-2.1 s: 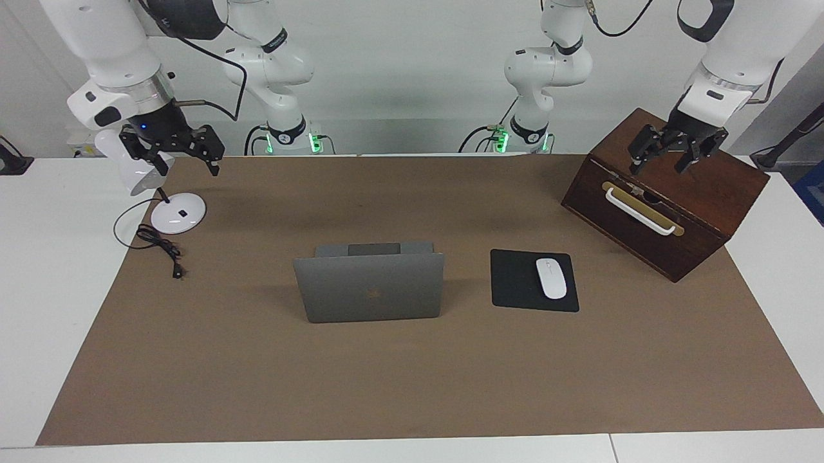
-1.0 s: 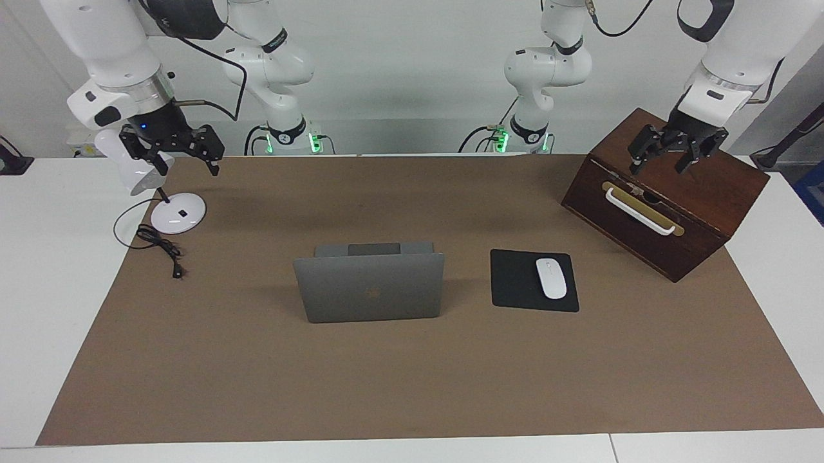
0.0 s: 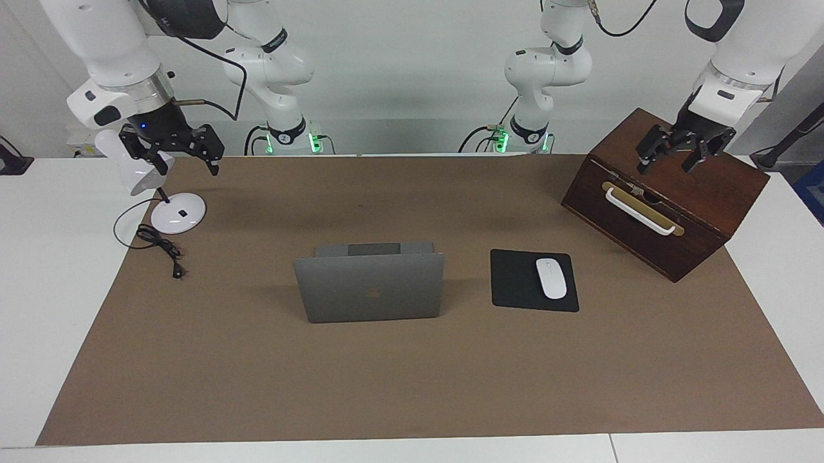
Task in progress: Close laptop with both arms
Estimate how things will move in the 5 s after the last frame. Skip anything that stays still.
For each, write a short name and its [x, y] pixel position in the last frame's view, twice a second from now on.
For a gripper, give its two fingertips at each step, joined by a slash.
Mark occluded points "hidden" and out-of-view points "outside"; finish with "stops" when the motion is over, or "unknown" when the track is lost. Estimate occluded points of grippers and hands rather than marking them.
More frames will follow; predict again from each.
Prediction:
robot's left gripper: [645, 170]/[685, 167] [643, 167]/[685, 165] [639, 165]/[681, 163] [650, 174]/[668, 173] [663, 183]/[664, 183] [664, 193]/[665, 193] [656, 217]/[656, 217] [581, 227]/[581, 227] [514, 225]/[515, 225] [465, 223]/[466, 223] [439, 233]/[440, 234]
robot's right gripper: [167, 172]/[214, 173] [166, 171]/[214, 172] [161, 173]/[210, 173] [156, 180]/[202, 180] [160, 186]/[195, 186] [174, 198]/[174, 198] [167, 210]/[167, 210] [185, 226]/[186, 226] [230, 232]/[230, 232] [281, 238]/[281, 238] [333, 225]/[333, 225]

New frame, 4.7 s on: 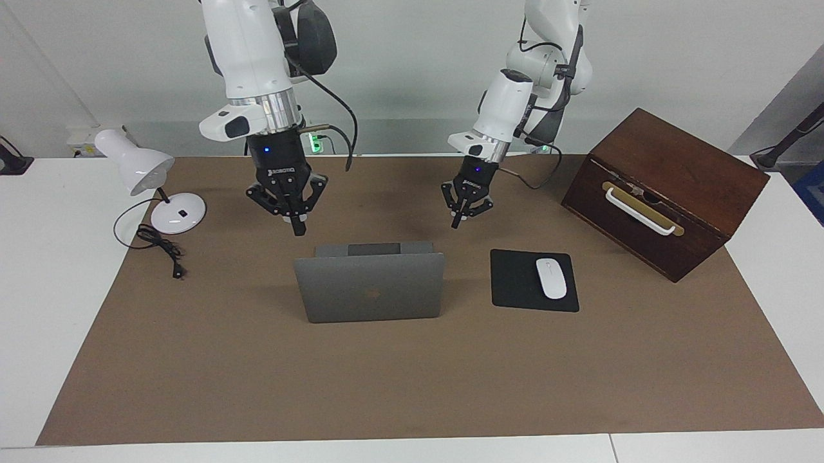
robot's left gripper: [454, 228]/[454, 228] [433, 236]/[433, 237] [428, 248]/[428, 248] stops
robot's right gripper: [302, 234]/[302, 234] [339, 223]/[339, 223] [327, 248]/[327, 248] [336, 259]/[337, 259] [340, 269]/[340, 269] [342, 275]/[342, 275] [349, 278]/[350, 278] [347, 279]/[348, 279] [350, 282]/[350, 282] [353, 273]/[353, 273] [357, 270]/[358, 270]

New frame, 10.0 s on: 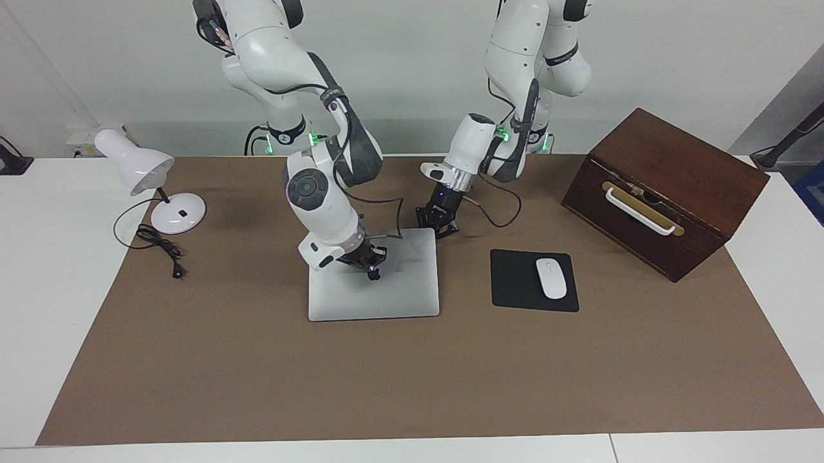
robot's left gripper: [424, 250]/[424, 250] [424, 250]/[424, 250] [425, 250]/[425, 250] [429, 248]/[429, 248] [437, 240]/[438, 240] [445, 217]/[445, 217] [471, 187]/[472, 187] [502, 166]/[503, 166] [568, 150]/[568, 150] [614, 142]/[619, 143] [629, 138]/[667, 144]
robot's right gripper: [370, 269]/[370, 269] [365, 262]/[365, 262] [348, 257]/[349, 257] [325, 256]/[325, 256] [301, 257]/[301, 257] [261, 247]/[261, 247] [220, 226]/[234, 225] [172, 215]/[221, 213] [167, 196]/[215, 196] [158, 179]/[206, 180] [166, 179]/[212, 180]

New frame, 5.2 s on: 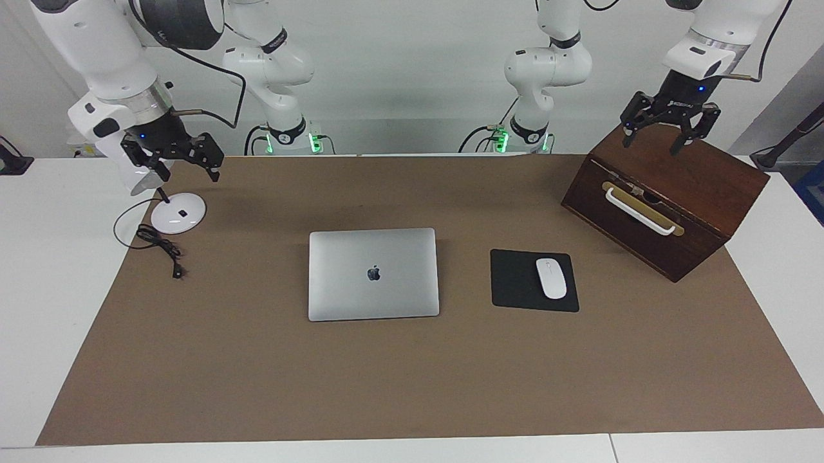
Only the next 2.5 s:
robot's left gripper: [629, 144]/[673, 151] [630, 168]/[673, 172] [629, 183]/[669, 184] [637, 173]/[679, 173] stops

